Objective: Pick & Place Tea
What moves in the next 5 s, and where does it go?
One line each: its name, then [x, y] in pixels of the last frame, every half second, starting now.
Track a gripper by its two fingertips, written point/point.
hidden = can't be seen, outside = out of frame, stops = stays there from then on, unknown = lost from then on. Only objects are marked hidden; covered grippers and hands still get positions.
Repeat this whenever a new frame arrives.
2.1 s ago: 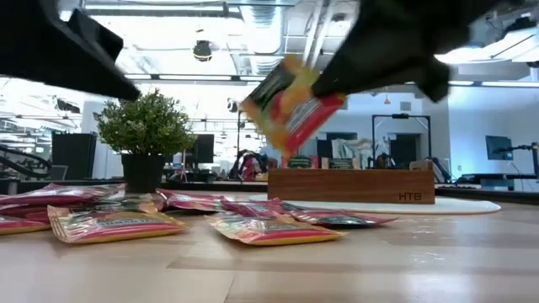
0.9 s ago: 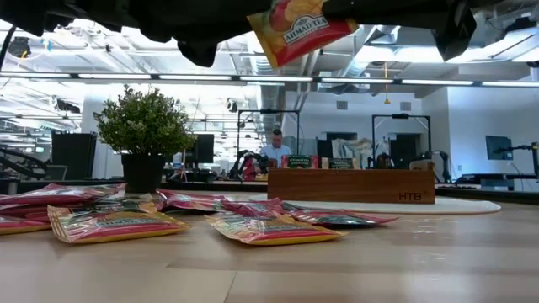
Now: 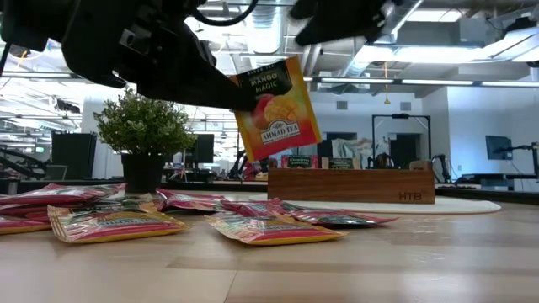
yellow mango tea bag: [275, 109] [276, 119] [353, 100] [374, 120] [382, 149] [390, 178] [388, 179] stops
red strawberry tea bag: [337, 217] [337, 217] [337, 217] [337, 217] [337, 217] [337, 217] [337, 217] [337, 217] [337, 217] [339, 218] [353, 221]
robot's left gripper: [256, 105]/[256, 105] [257, 111]/[257, 111] [229, 89]/[224, 87] [242, 32]/[238, 27] outside outside [225, 5]/outside [179, 86]/[180, 80] [203, 168]/[213, 159] [280, 198]/[296, 194] [286, 222]/[294, 221]
robot's right gripper: [288, 31]/[292, 50] [266, 103]/[266, 103] [340, 91]/[340, 91] [391, 118]/[391, 118] [387, 156]/[387, 156] [377, 162]/[374, 161] [364, 100]/[362, 100] [397, 65]/[383, 75] [415, 150]/[403, 154] [416, 166]/[404, 168] [422, 169]/[409, 171]

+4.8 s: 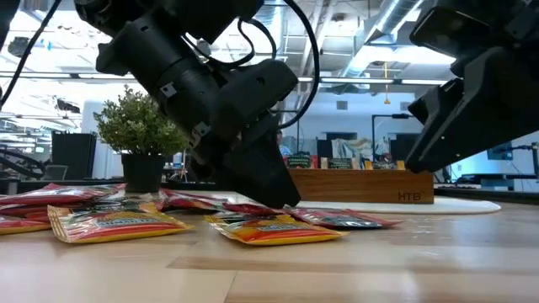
red strawberry tea bag: [255, 210] [271, 212] [275, 213] [286, 209] [288, 203] [294, 172] [314, 114] [313, 122] [307, 149] [301, 175] [301, 175]
red strawberry tea bag: [195, 201] [200, 203] [204, 204] [206, 204] [207, 205] stops
red strawberry tea bag: [342, 219] [369, 223] [373, 223] [379, 222] stops
robot's left gripper: [282, 208]/[295, 205] [291, 220]/[292, 220] [295, 186]/[295, 186] [251, 187]/[251, 187] [243, 215]/[243, 215] [253, 169]/[253, 169] [223, 84]/[223, 84] [212, 88]/[212, 88] [212, 88]/[212, 88] [206, 95]/[206, 95] [184, 154]/[187, 155]
robot's right gripper: [424, 169]/[411, 171] [422, 170]/[410, 172] [416, 168]/[404, 170] [312, 155]/[319, 171] [287, 188]/[295, 214] [319, 168]/[320, 170] [344, 96]/[344, 96] [312, 143]/[312, 143] [311, 157]/[311, 156] [305, 98]/[308, 97] [367, 79]/[355, 85]

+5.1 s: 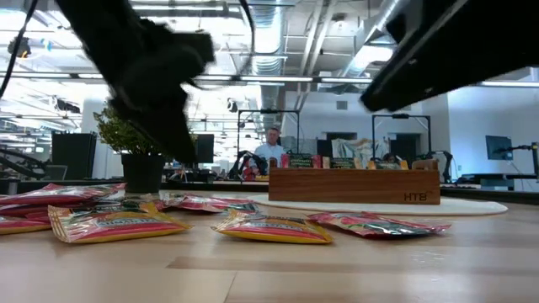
red strawberry tea bag: [211, 204] [241, 210] [240, 210] [240, 210] [240, 210] [243, 207] [242, 210] [236, 207] [230, 205] [230, 203] [253, 203]
robot's left gripper: [188, 165]/[193, 167] [212, 202]/[218, 208] [218, 190]/[218, 190] [192, 172]/[192, 172] [195, 193]/[195, 193] [211, 196]/[211, 196] [204, 213]/[204, 213] [216, 209]/[216, 209] [218, 197]/[218, 197] [197, 220]/[197, 220] [217, 214]/[217, 214]
robot's right gripper: [369, 110]/[357, 111] [356, 129]/[347, 129] [353, 149]/[347, 147] [293, 180]/[302, 183] [261, 189]/[277, 202] [261, 195]/[275, 213] [274, 198]/[286, 212] [267, 191]/[281, 209] [268, 193]/[276, 204] [263, 188]/[280, 210] [263, 188]/[274, 203]

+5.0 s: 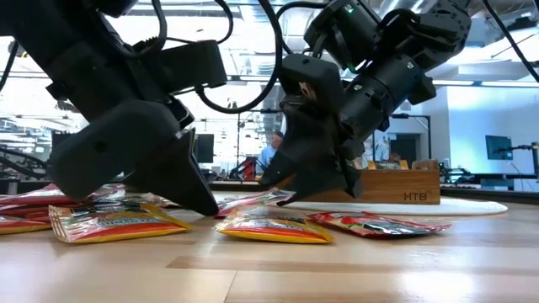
red strawberry tea bag: [253, 203] [295, 165] [365, 109] [382, 121] [330, 133] [301, 148] [304, 163] [300, 170] stops
robot's left gripper: [217, 214]/[217, 214] [218, 158]/[218, 158] [203, 129]/[203, 129] [203, 129]/[203, 129] [207, 128]/[207, 128] [207, 130]/[207, 130] [207, 131]/[207, 131] [201, 133]/[201, 133] [220, 115]/[220, 115] [236, 120]/[243, 111] [224, 207]/[241, 201]
robot's right gripper: [263, 188]/[274, 203] [306, 149]/[306, 149] [374, 100]/[374, 100] [385, 111]/[385, 111] [328, 117]/[328, 117] [310, 147]/[310, 147] [309, 150]/[307, 149] [303, 115]/[307, 109] [367, 71]/[365, 74] [428, 131]/[425, 131] [432, 111]/[432, 111]

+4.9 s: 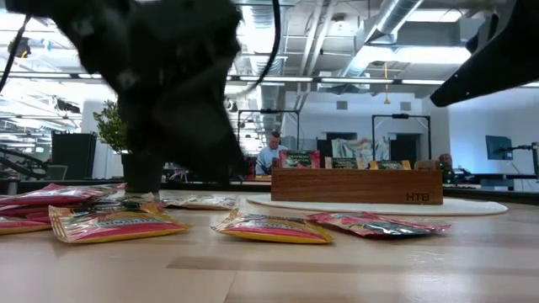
yellow mango tea bag: [272, 228] [274, 228] [280, 222] [280, 227] [281, 227] [283, 228] [295, 195] [298, 172] [337, 142] [392, 124] [401, 143]
robot's left gripper: [229, 189]/[246, 181] [241, 223]/[254, 218] [245, 226]/[245, 226] [226, 179]/[226, 179] [219, 217]/[230, 213] [238, 228]/[239, 228] [265, 144]/[265, 144] [268, 111]/[268, 111] [269, 111]/[269, 109] [233, 101]/[242, 90] [237, 100]/[246, 89]
robot's right gripper: [434, 104]/[434, 104] [432, 109]/[432, 109] [433, 109]/[433, 109] [433, 109]/[433, 109] [432, 107]/[432, 107] [432, 107]/[432, 107] [421, 104]/[421, 104] [310, 124]/[308, 143] [310, 124]/[310, 125] [408, 85]/[408, 85] [392, 125]/[392, 125]

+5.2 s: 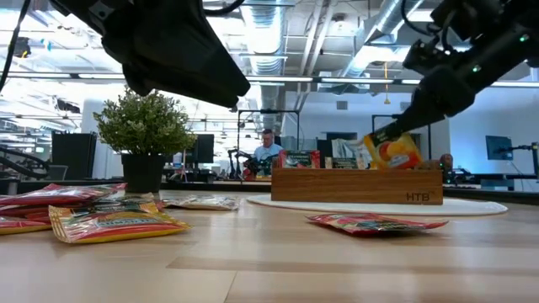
yellow mango tea bag: [394, 155] [392, 180] [392, 181] [392, 181] [392, 181] [392, 181] [392, 181] [392, 181] hidden hidden [393, 181]
red strawberry tea bag: [376, 224] [376, 224] [376, 224] [376, 224] [365, 222] [345, 218] [329, 215] [329, 215] [340, 217] [357, 218] [362, 218]
robot's left gripper: [237, 100]/[246, 90] [237, 100]/[246, 90] [232, 83]/[234, 75] [272, 114]/[276, 110] [303, 208]/[303, 208] [322, 149]/[322, 149] [300, 180]/[300, 180] [290, 205]/[290, 205] [295, 220]/[295, 220] [302, 234]/[302, 234] [313, 201]/[313, 201]
robot's right gripper: [388, 135]/[388, 135] [386, 137]/[387, 135] [394, 72]/[385, 79] outside/[534, 147] [434, 237]/[433, 237] [421, 147]/[421, 147] [396, 199]/[396, 199] [382, 171]/[388, 173] [341, 198]/[354, 219] [353, 203]/[358, 218] [408, 192]/[411, 208]

